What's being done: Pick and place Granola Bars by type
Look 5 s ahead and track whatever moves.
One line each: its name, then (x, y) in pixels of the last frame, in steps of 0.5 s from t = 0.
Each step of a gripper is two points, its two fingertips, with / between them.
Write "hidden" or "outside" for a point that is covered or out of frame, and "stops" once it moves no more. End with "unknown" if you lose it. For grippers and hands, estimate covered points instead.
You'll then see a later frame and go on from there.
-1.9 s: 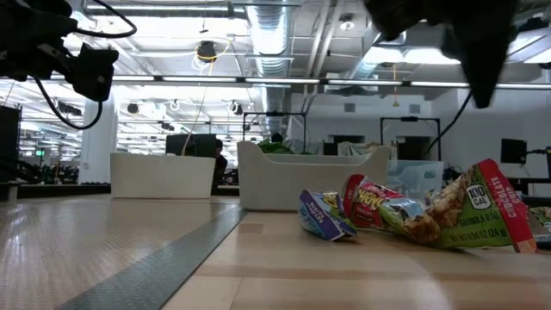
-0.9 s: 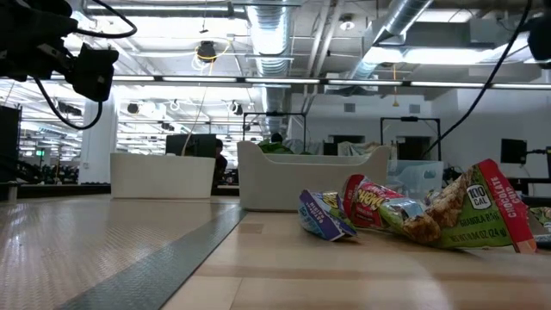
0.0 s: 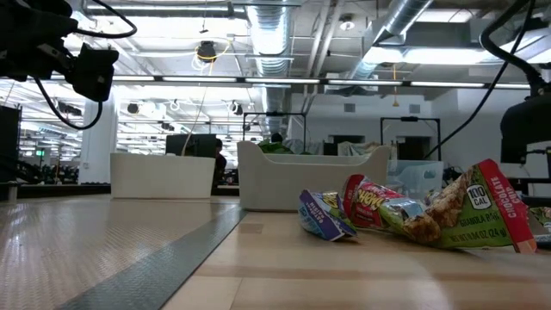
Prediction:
blue and orange granola bar: hidden hidden (515, 161) (387, 92) (336, 98) (327, 120) (315, 142) hidden hidden hidden hidden
robot's right gripper: outside outside (517, 164)/(535, 166) (364, 85)/(372, 89) (308, 86)/(311, 89) (345, 127)/(341, 127) (336, 131)/(330, 131) (344, 128)/(342, 132) (403, 108)/(409, 120) (481, 97)/(490, 121) (508, 169)/(516, 181)

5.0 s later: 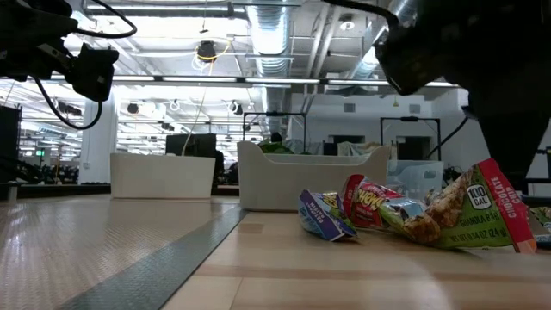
green and red chocolate chip granola bar: (517, 224) (517, 224) (507, 214) (494, 201) (342, 60) hidden (178, 3) hidden hidden hidden hidden
robot's left gripper: (115, 57)/(77, 30) (115, 57)/(77, 30) (115, 57)/(77, 30) (115, 57)/(77, 30) (115, 57)/(78, 30) (120, 48)/(96, 5) (137, 38)/outside (163, 16)/outside (174, 17)/outside (179, 1)/outside (181, 9)/(180, 2)
robot's right gripper: (508, 169)/(516, 181) (497, 194)/(504, 205) (509, 245)/(513, 242) (480, 223)/(483, 224) (319, 61)/(326, 73) outside (203, 8)/(206, 18) outside outside outside outside/(172, 7)

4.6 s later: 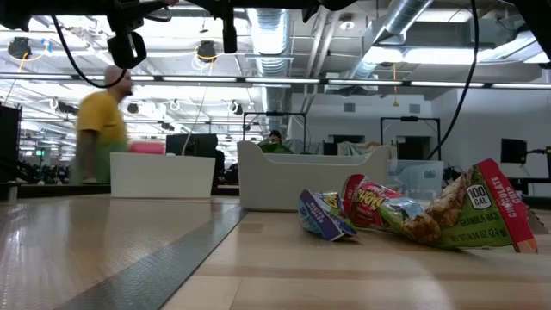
robot's left gripper: outside (183, 19)/(182, 13) (179, 79)/(181, 76) (157, 124)/(159, 124) (149, 148)/(152, 148) (168, 133)/(177, 126) (212, 11)/outside outside outside outside outside
robot's right gripper: outside outside/(178, 26) (196, 60)/(212, 88) (197, 65)/(214, 94) (193, 60)/(211, 90) (194, 48)/(212, 83) (269, 20)/(297, 64) (364, 55)/(414, 93) (389, 135)/(438, 162) (382, 183)/(429, 210) (413, 225)/(446, 235)

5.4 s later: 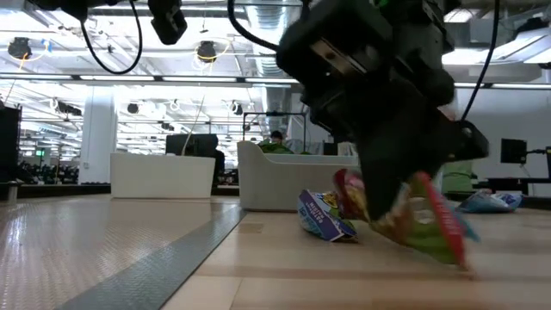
green and red chocolate chip granola bar: (405, 214) (257, 60) (190, 42) (184, 35) (179, 32) (181, 41) (182, 74) (176, 114) (163, 141) hidden hidden
blue and purple oatmeal raisin granola bar: (326, 215) (301, 214) stops
robot's left gripper: outside (197, 15)/outside (196, 18)/outside (196, 58)/(196, 33) (199, 43)/(196, 16) (198, 32)/(197, 25) (199, 52)/(199, 49) (178, 96)/(180, 96) (158, 116)/(163, 116) (166, 115)/(171, 109) (140, 82)/(140, 68)
robot's right gripper: (385, 212)/(397, 218) (253, 82)/(260, 89) (191, 38)/(195, 44) (189, 35)/(192, 40) (183, 26)/(186, 32) (185, 31)/(189, 36) (200, 52)/(214, 70) (212, 68)/(237, 92) (211, 66)/(237, 91) (219, 69)/(245, 94) (272, 88)/(300, 106)

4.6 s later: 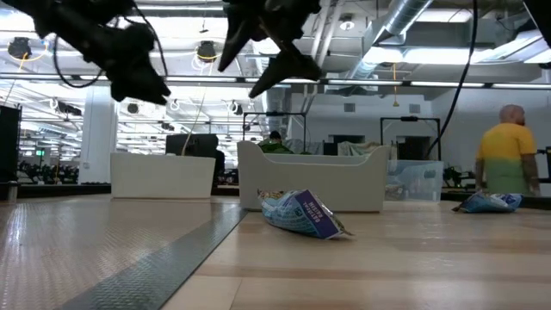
blue and purple oatmeal raisin granola bar: (301, 214) (301, 214) (301, 214) (301, 214) (301, 214) (301, 214) (301, 214) (303, 213) (297, 194) (239, 100) (258, 59)
robot's left gripper: (167, 105)/(170, 98) (136, 74)/(135, 60) (134, 80)/(133, 63) (147, 91)/(146, 75) (147, 109)/(149, 98) (146, 117)/(149, 111) stops
robot's right gripper: (225, 72)/(252, 96) (280, 87)/(308, 105) (282, 85)/(310, 103) (282, 86)/(310, 104) (293, 92)/(318, 107) (304, 123)/(343, 142) (286, 161)/(328, 183) (272, 220)/(318, 235) (283, 214)/(298, 217) (220, 121)/(224, 124) (245, 55)/(247, 57)

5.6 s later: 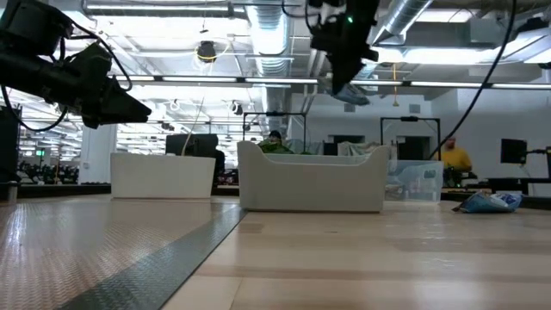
blue and purple oatmeal raisin granola bar: (344, 91) (376, 139) (391, 181) (389, 189) stops
blue granola bar: (489, 202) (489, 202) (489, 202) (489, 202) (489, 202) (489, 202) (489, 200) (486, 191) (444, 152) (381, 118) (384, 143)
robot's right gripper: (335, 93)/(336, 93) (370, 136)/(371, 136) (377, 149)/(382, 147) (392, 70)/(386, 81) (472, 83)/(450, 94) (497, 165)/(470, 169) (504, 213)/(475, 210) (479, 205)/(472, 204) (424, 127)/(421, 129) (354, 90)/(355, 92) (370, 118)/(372, 118)

